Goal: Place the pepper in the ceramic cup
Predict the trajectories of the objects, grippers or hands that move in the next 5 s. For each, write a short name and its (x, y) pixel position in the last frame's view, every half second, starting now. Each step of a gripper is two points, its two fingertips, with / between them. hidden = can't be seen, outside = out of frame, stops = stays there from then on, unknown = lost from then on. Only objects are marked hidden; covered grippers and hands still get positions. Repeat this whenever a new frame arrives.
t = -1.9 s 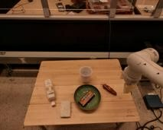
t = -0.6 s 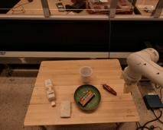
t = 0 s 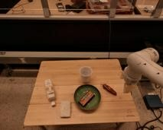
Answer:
robot's right gripper: (125, 91)/(121, 76) (125, 91)/(121, 76) (125, 90)/(120, 75) (118, 82)/(108, 69) (124, 78)/(111, 69) (141, 76)/(125, 71) (137, 75)/(121, 71) (127, 72)/(114, 72) (125, 71)/(112, 72) (116, 72)/(104, 77) (117, 79)/(106, 85)

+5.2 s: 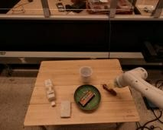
dark red pepper: (110, 90) (110, 90) (110, 90) (110, 90) (110, 90) (109, 90) (109, 89) (109, 77) (106, 59) (97, 56) (91, 62)
robot's right gripper: (118, 81)/(107, 87) (117, 85)/(107, 91) (116, 82)/(107, 89) (113, 82)/(105, 90) (113, 83)/(105, 91) (110, 85)/(104, 93) (108, 86)/(106, 88) (108, 80)/(107, 80) (106, 53)/(105, 53) (94, 52)/(93, 52) (90, 61)/(89, 62)

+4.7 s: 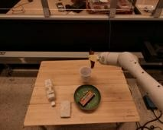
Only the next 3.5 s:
dark red pepper: (92, 59) (90, 64) (87, 65) (84, 65) (84, 65) (87, 65) (88, 63) (88, 62)
robot's right gripper: (91, 57)/(90, 58) (89, 61)/(88, 62) (85, 62)/(84, 63) (83, 62)/(82, 63) (82, 63)/(81, 63) (86, 63)/(85, 63) (86, 61)/(85, 61) (87, 60)/(83, 61)

